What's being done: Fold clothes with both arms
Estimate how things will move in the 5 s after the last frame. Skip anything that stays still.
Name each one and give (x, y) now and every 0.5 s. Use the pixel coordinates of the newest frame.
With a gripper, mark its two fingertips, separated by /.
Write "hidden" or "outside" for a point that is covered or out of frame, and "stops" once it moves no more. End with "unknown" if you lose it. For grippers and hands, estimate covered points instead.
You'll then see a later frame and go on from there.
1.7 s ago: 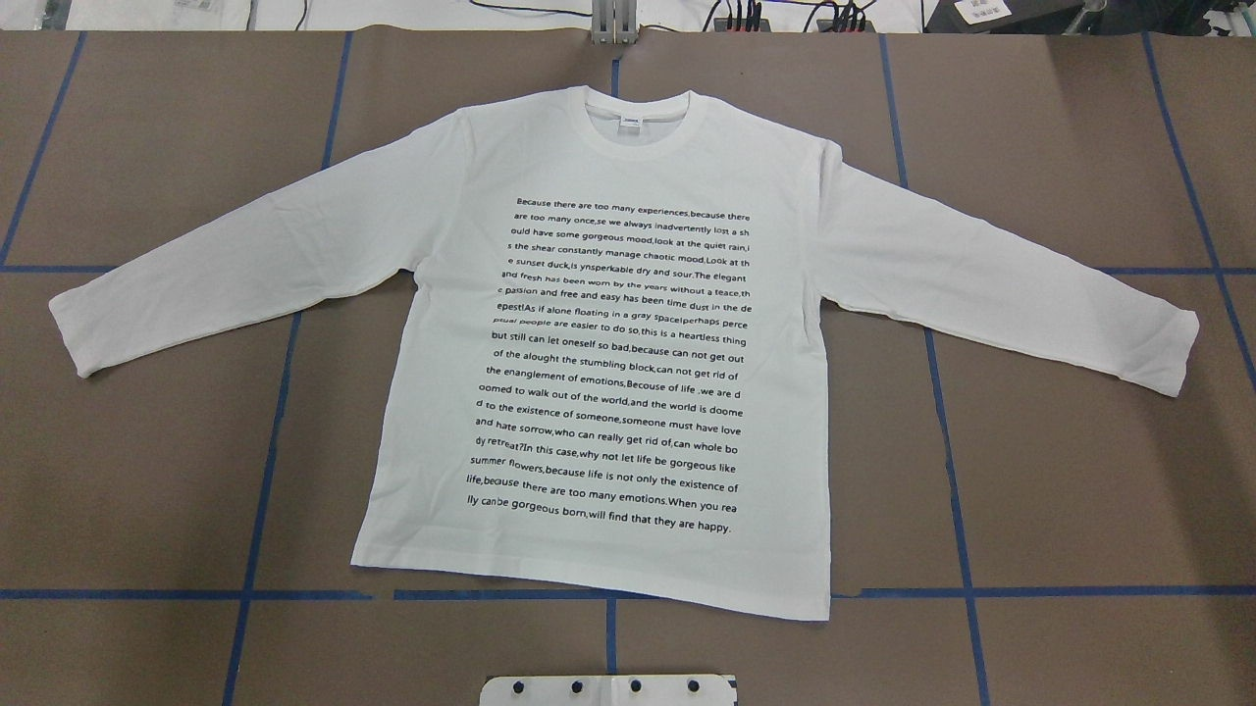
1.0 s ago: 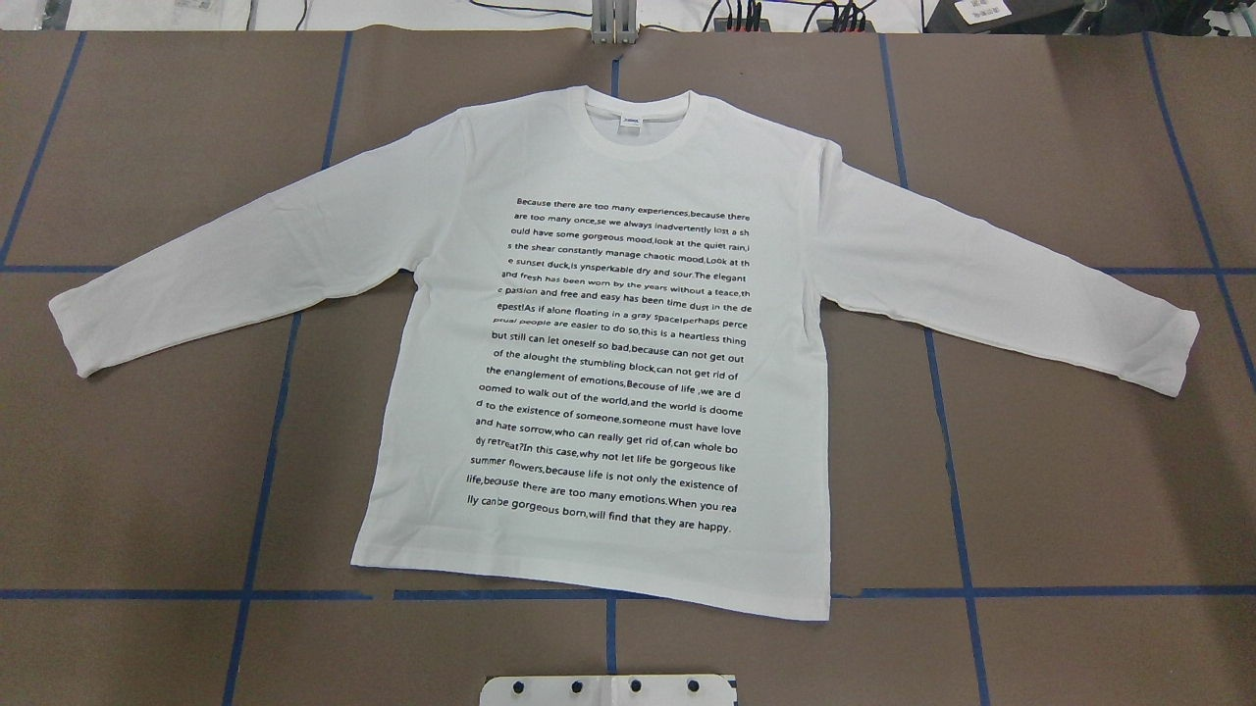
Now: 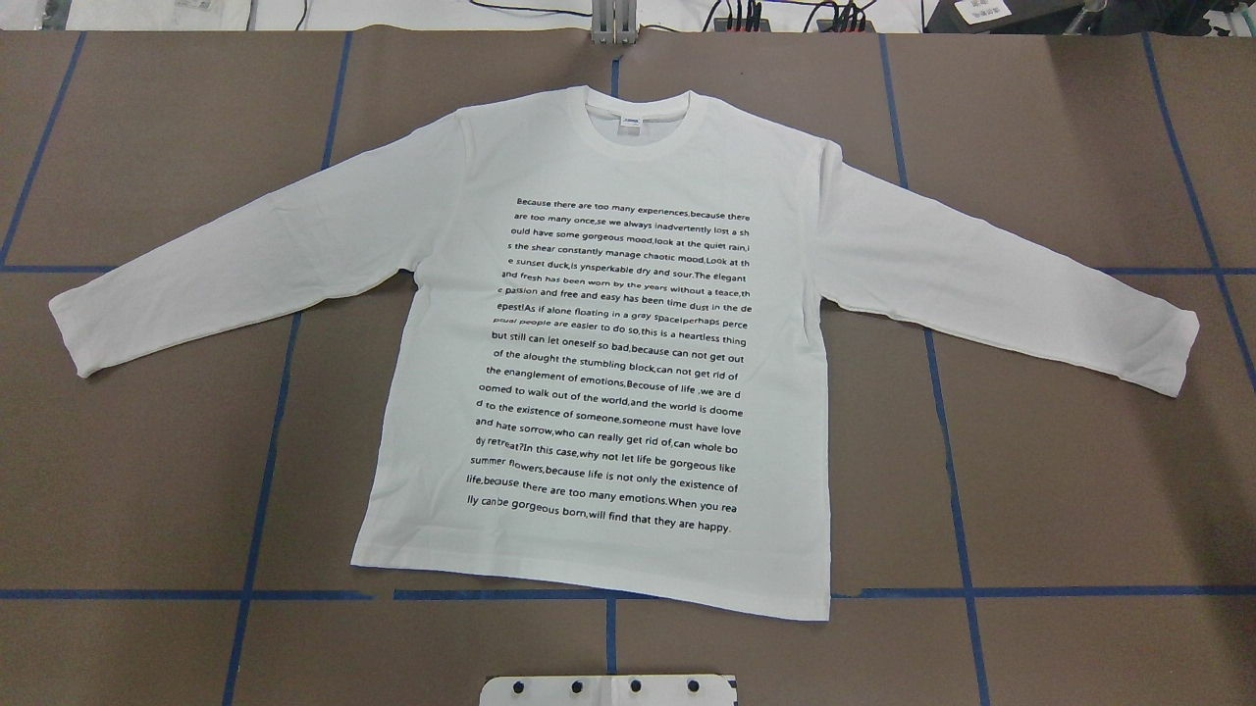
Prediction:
white long-sleeved printed shirt: (618, 335) (618, 335) (618, 335) (618, 335) (618, 335) (618, 335) (618, 335) (611, 334) (594, 335) (573, 337) (566, 339)
robot's right gripper: outside (1247, 293)/outside (1176, 327)/(1233, 330) (1155, 352)/(1205, 354) (1151, 369)/(1198, 370) (1160, 376)/(1179, 376) (1158, 360)/(1159, 360) (1135, 273)/(1136, 273) (965, 149)/(966, 149) (737, 82)/(738, 82) (539, 132)/(540, 132)

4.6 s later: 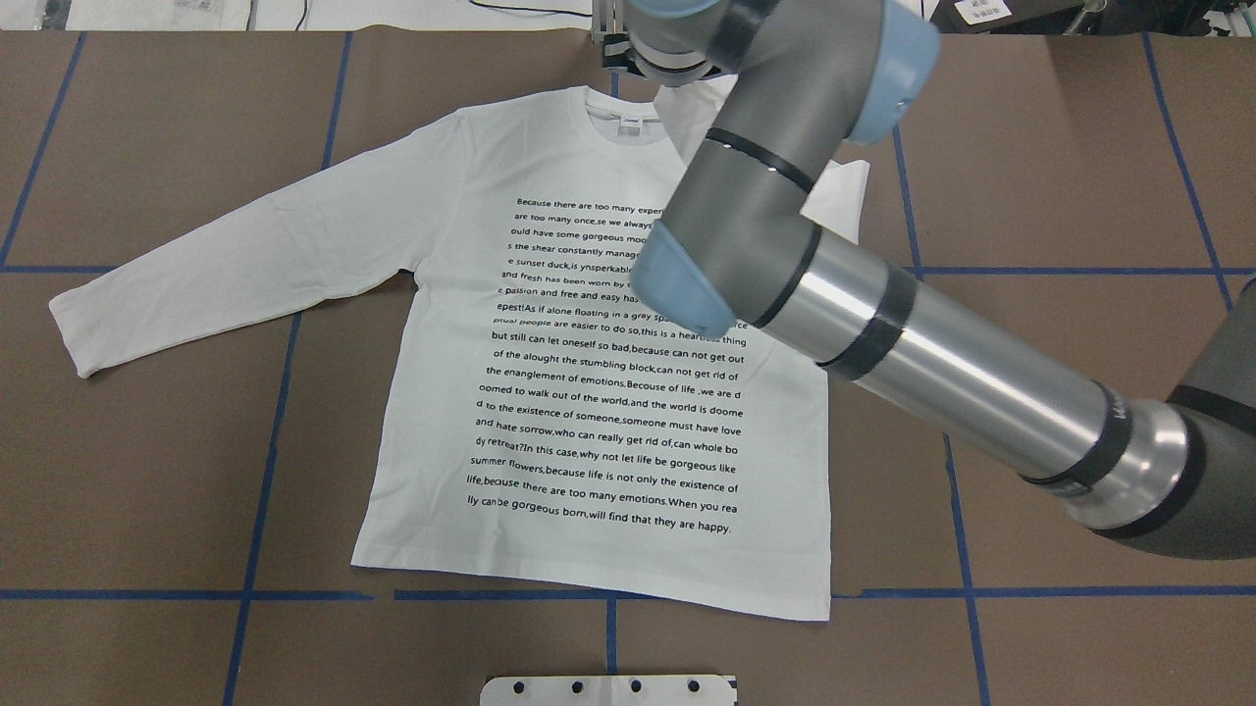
robot's left gripper: outside outside outside outside outside outside outside/(49, 343) (31, 336)/(86, 370) (60, 347)/(98, 372) (73, 355)/(108, 379) (86, 361)/(100, 370)
robot's right gripper: (669, 79)/(670, 79) (516, 154)/(517, 154) (442, 185)/(455, 185) (449, 149)/(524, 155) (640, 80)/(725, 78) (956, 102)/(1037, 79) (1078, 142)/(1157, 113) (1088, 150)/(1167, 121) (1092, 157)/(1171, 128) stops

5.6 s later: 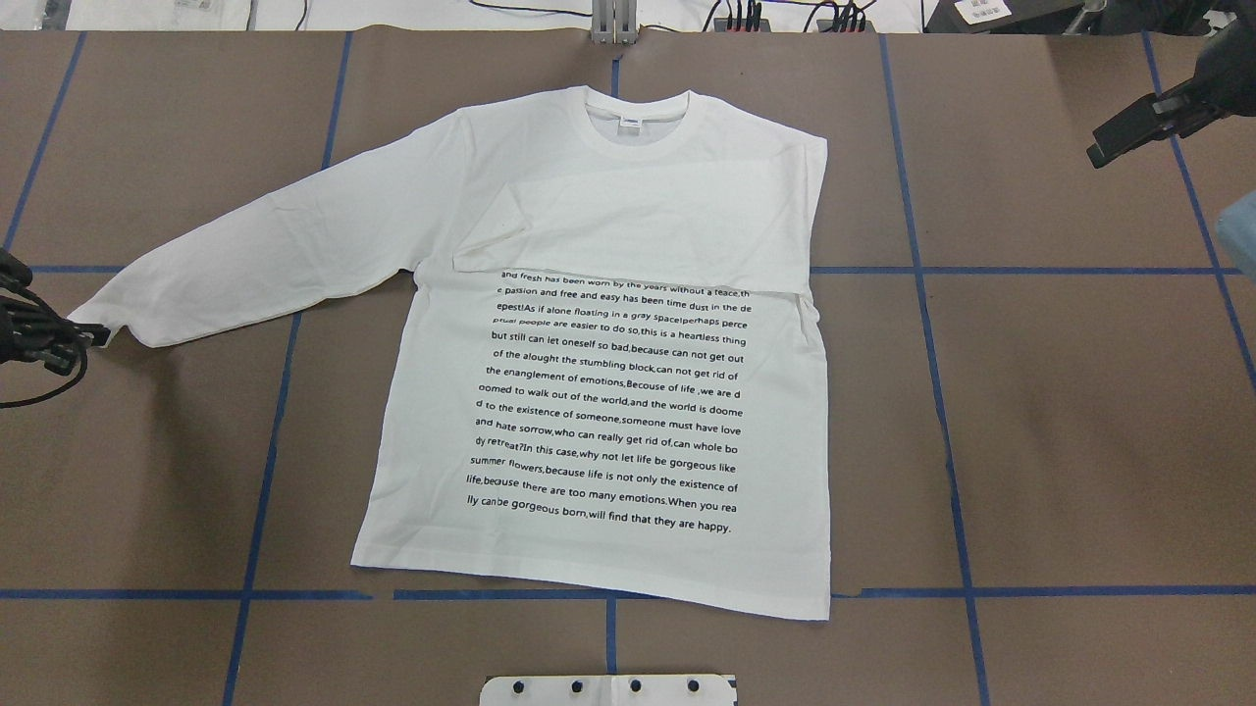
white long-sleeved printed shirt: (567, 345) (579, 342) (592, 346) (604, 354) stops
robot's left gripper: (106, 329)/(107, 329) (166, 202)/(166, 203) (348, 100)/(349, 100) (566, 148)/(567, 148) (704, 246)/(705, 246) (692, 267)/(720, 273) (469, 143)/(533, 178) (214, 63)/(273, 125) (123, 66)/(181, 134) (119, 66)/(178, 134) (110, 72)/(168, 142)
robot's right gripper: (1094, 159)/(1173, 131) (1093, 157)/(1172, 130) (1093, 156)/(1172, 129) (1092, 154)/(1172, 128) (1094, 154)/(1175, 129) (1079, 151)/(1161, 129) (920, 167)/(1003, 155) (781, 188)/(862, 182) (669, 210)/(745, 207) (648, 243)/(715, 238) (650, 247)/(710, 241)

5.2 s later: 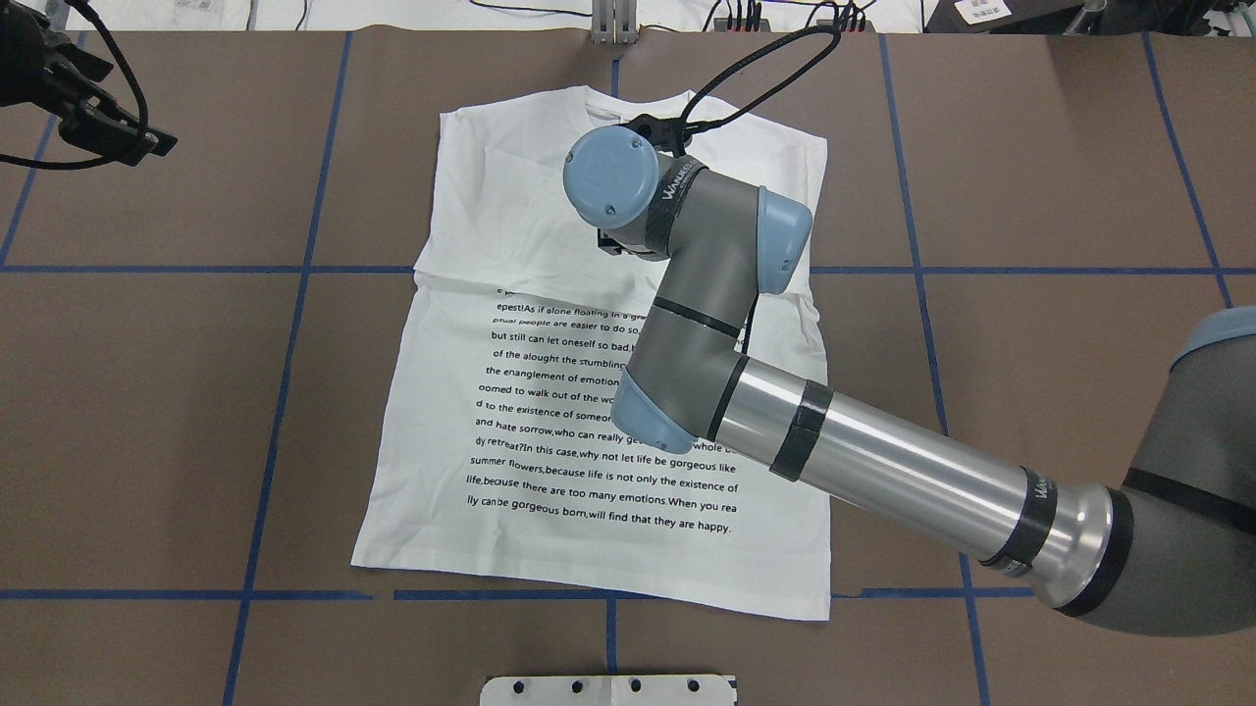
robot's left gripper: (109, 75)/(168, 144) (108, 81)/(168, 148) (97, 94)/(158, 159) (96, 96)/(156, 161) (97, 97)/(157, 162) (98, 96)/(158, 161) (99, 96)/(159, 161) (100, 97)/(160, 162) (100, 97)/(160, 163) (109, 102)/(171, 164) (198, 194)/(268, 235)
robot's right gripper: (644, 250)/(701, 246) (625, 278)/(675, 274) (636, 272)/(675, 267) (642, 270)/(680, 264) (646, 274)/(675, 270) (662, 268)/(662, 268) (697, 253)/(698, 253) (770, 269)/(770, 269) (790, 268)/(792, 268) (752, 250)/(807, 240) (758, 312)/(842, 311)

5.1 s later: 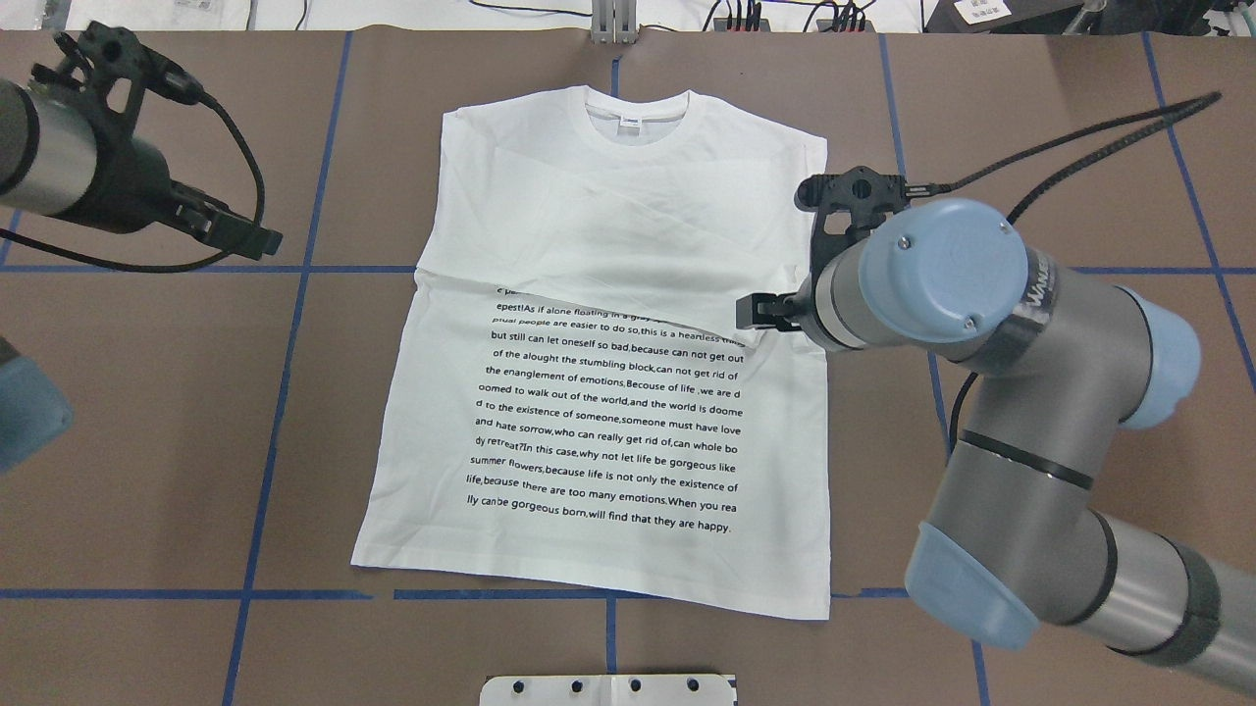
robot's left gripper: (207, 210)/(279, 250) (288, 388)/(365, 414) (323, 520)/(402, 532) (337, 548)/(402, 554) (351, 548)/(415, 554) (358, 548)/(409, 553) (358, 548)/(403, 552) (368, 549)/(391, 551) (385, 545)/(387, 545) (397, 542)/(399, 542) (399, 541)/(401, 541)
robot's right gripper: (758, 325)/(842, 326) (751, 449)/(837, 456) (753, 470)/(839, 476) (753, 472)/(838, 478) (751, 477)/(837, 482) (750, 479)/(836, 484) (750, 481)/(836, 485) (750, 484)/(835, 488) (768, 497)/(853, 503) (798, 559)/(863, 568) (802, 597)/(847, 601)

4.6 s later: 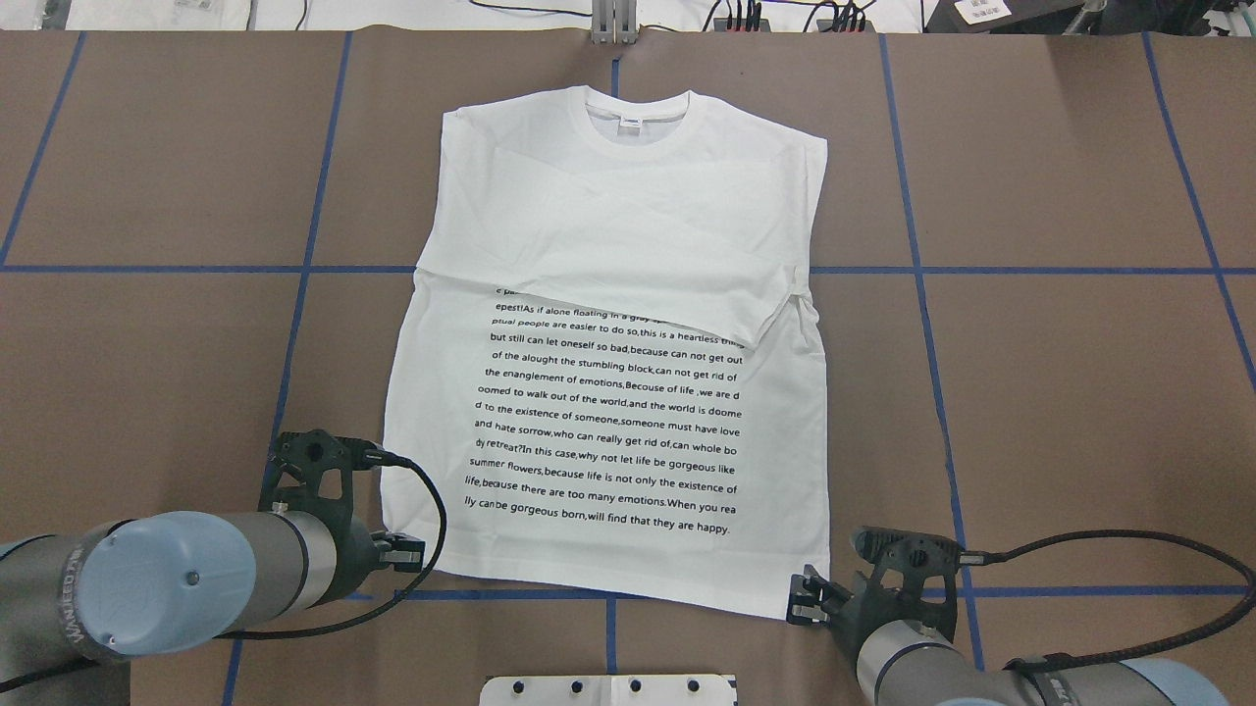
white long-sleeved printed shirt: (610, 361) (610, 361) (610, 361) (610, 361) (607, 378) (603, 396) (599, 415) (592, 364) (590, 328) stops
robot's left gripper: (398, 541)/(401, 542) (399, 541)/(401, 541) (399, 541)/(401, 542) (398, 541)/(401, 541) (398, 547)/(400, 548) (332, 610)/(335, 611) (340, 529)/(343, 530) (318, 313)/(321, 314) (366, 233)/(369, 233) (407, 217)/(409, 217) (415, 214)/(417, 214)
robot's right gripper: (802, 572)/(854, 579) (801, 600)/(846, 604) (804, 606)/(842, 609) (814, 610)/(820, 610) (810, 588)/(811, 588) (902, 620)/(902, 620) (921, 551)/(921, 552) (881, 380)/(882, 381) (816, 240)/(817, 240) (796, 210)/(796, 210) (804, 209)/(805, 209)

